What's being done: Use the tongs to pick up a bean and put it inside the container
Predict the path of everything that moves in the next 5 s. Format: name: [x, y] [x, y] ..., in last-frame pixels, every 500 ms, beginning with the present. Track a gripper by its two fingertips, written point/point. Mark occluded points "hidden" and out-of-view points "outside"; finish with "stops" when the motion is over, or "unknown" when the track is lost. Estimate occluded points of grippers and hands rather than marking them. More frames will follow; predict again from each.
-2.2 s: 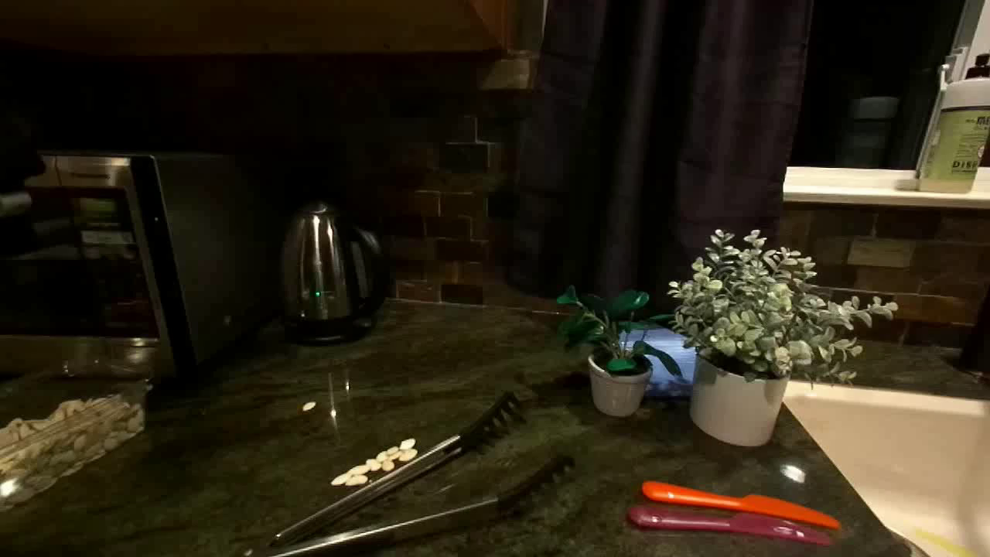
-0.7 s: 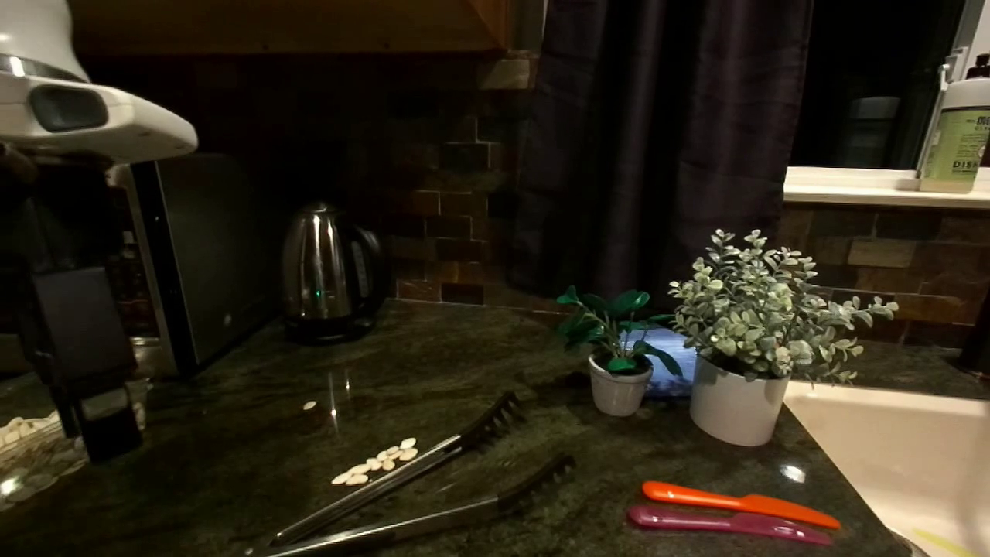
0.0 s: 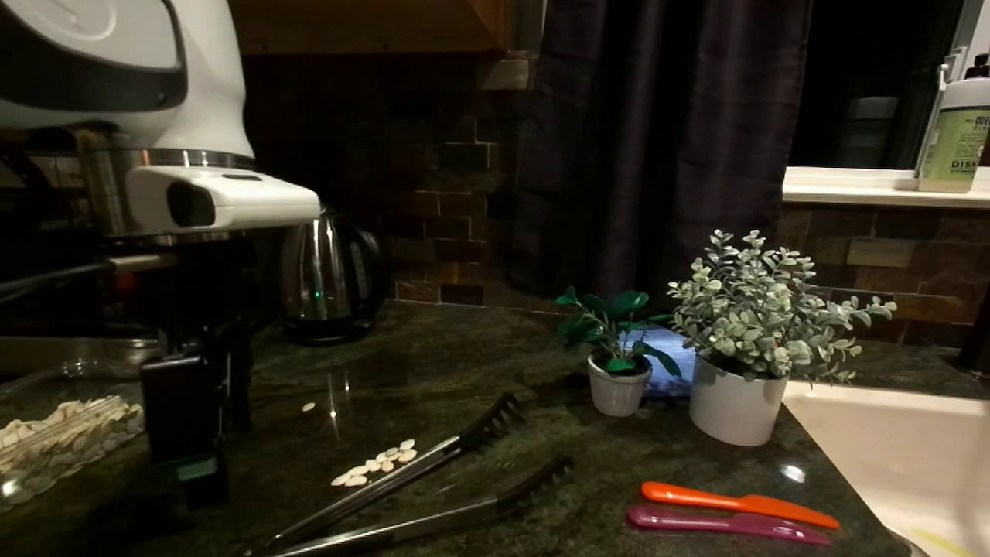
metal tongs with black tips: [424, 490] [424, 490] [424, 490] [425, 490] [426, 490] [427, 490] [421, 486] [413, 472] [342, 452] [259, 433] [244, 435]
gripper: [218, 502]/[240, 437] [298, 489]/[314, 424] [355, 513]/[354, 449] [377, 522]/[373, 456] [381, 546]/[378, 475] [389, 548]/[388, 492] [393, 527]/[394, 500] [392, 515]/[393, 490] [345, 479]/[346, 456] [261, 465]/[263, 445] [246, 468]/[247, 449]

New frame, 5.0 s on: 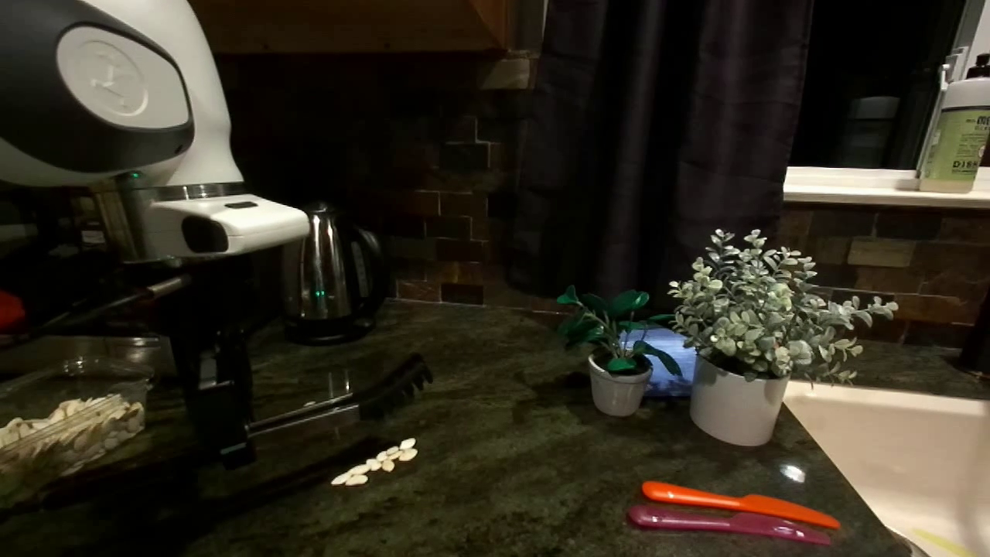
metal tongs with black tips: [244, 435] [243, 455] [242, 474] [241, 483] [249, 479] [269, 494] [278, 504] stops
gripper: [246, 468]/[247, 449] [242, 494]/[242, 475] [239, 509]/[240, 490] [239, 511]/[240, 489] [237, 513]/[239, 485] [235, 519]/[237, 477] [235, 520]/[237, 471] [235, 535]/[241, 478] [232, 545]/[240, 486] [220, 553]/[234, 490] [221, 539]/[234, 480]

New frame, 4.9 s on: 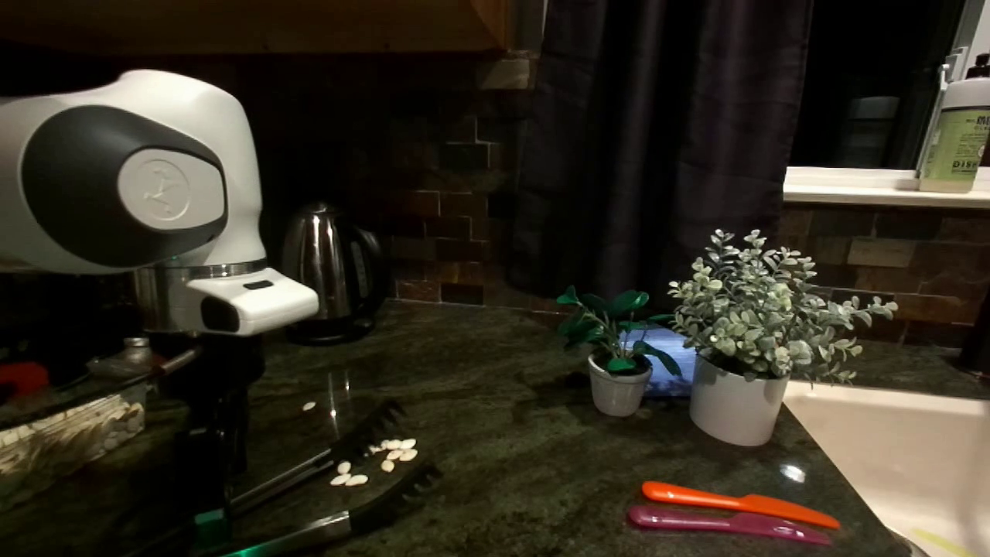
metal tongs with black tips: [278, 504] [276, 503] [266, 501] [251, 492] [235, 477] [246, 477] [263, 480] stops
gripper: [219, 540]/[233, 478] [231, 525]/[236, 496] [226, 513]/[228, 505] [215, 502]/[216, 494] [210, 487]/[210, 479] [219, 489]/[218, 482] [241, 490]/[240, 483] [259, 486]/[248, 453] [253, 493]/[243, 447] [255, 498]/[250, 450] [247, 502]/[249, 450]

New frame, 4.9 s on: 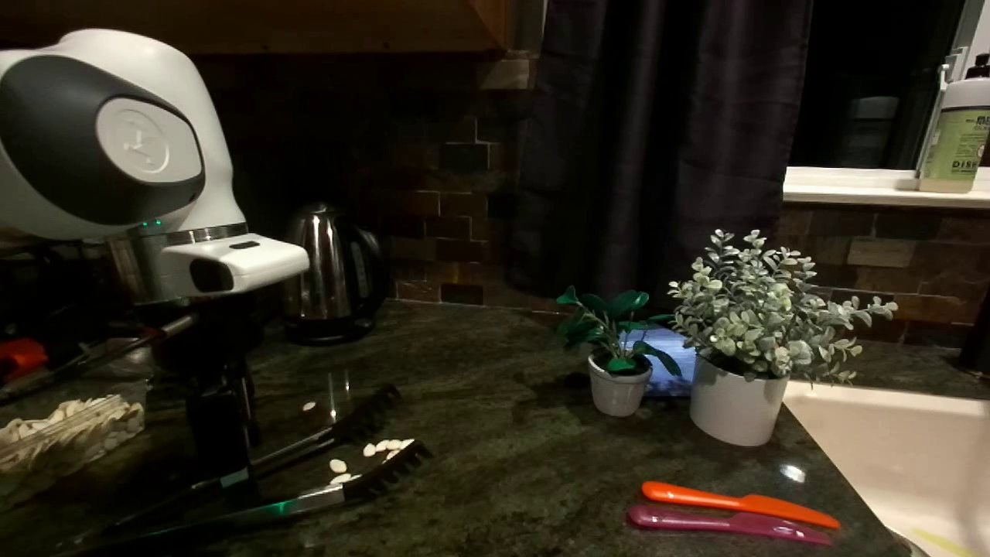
gripper: [249, 502]/[250, 451] [239, 505]/[244, 452] [215, 523]/[227, 467] [188, 538]/[207, 478] [202, 529]/[218, 468] [207, 539]/[224, 478] [221, 541]/[237, 478] [236, 536]/[250, 474] [247, 533]/[258, 473] [254, 524]/[261, 477] [259, 517]/[264, 482]

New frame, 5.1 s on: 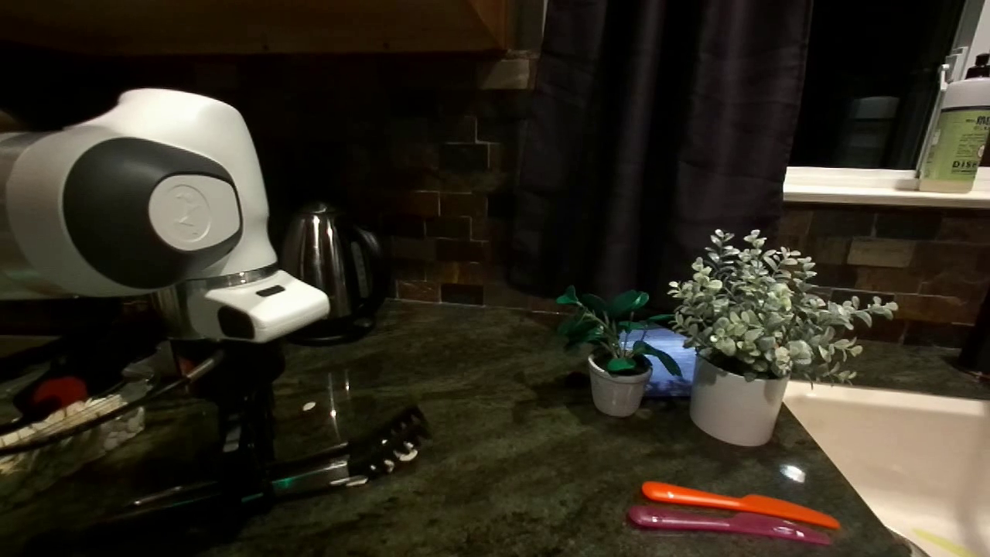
metal tongs with black tips: [269, 480] [274, 481] [282, 481] [283, 481] [286, 479] [289, 478] [288, 478] [286, 478] [278, 478] [254, 477] [229, 477]
gripper: [261, 514]/[266, 486] [265, 516]/[269, 487] [263, 526]/[271, 467] [293, 514]/[294, 458] [322, 502]/[319, 448] [326, 500]/[323, 451] [330, 488]/[328, 463] [330, 482]/[329, 465] [326, 482]/[325, 465] [299, 484]/[300, 468] [272, 484]/[275, 467]

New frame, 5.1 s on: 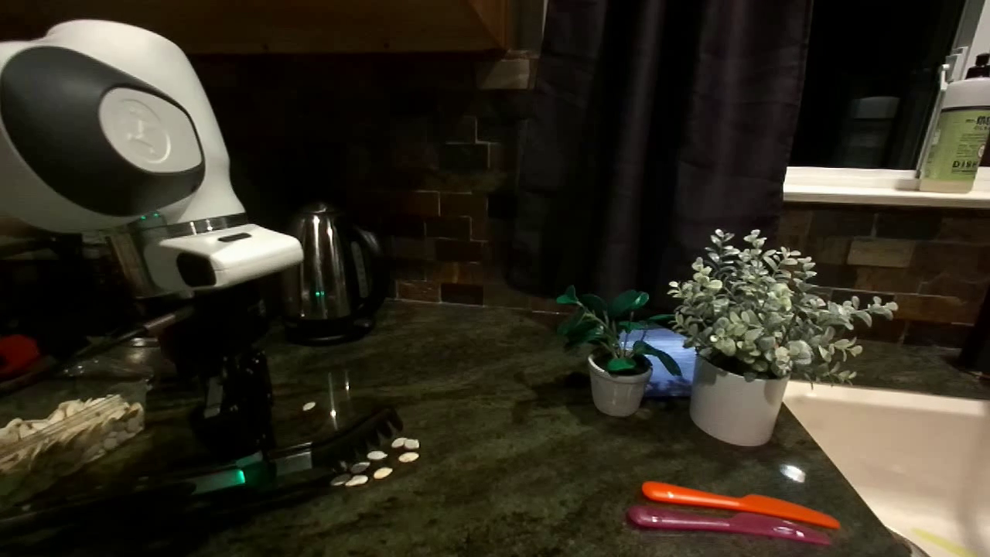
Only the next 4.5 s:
metal tongs with black tips: [226, 477] [138, 445] [50, 414] [10, 397] [8, 368] hidden hidden hidden hidden hidden
gripper: [266, 482]/[269, 465] [194, 456]/[202, 440] [86, 417]/[86, 405] [8, 417]/outside [8, 408]/outside outside outside outside outside outside

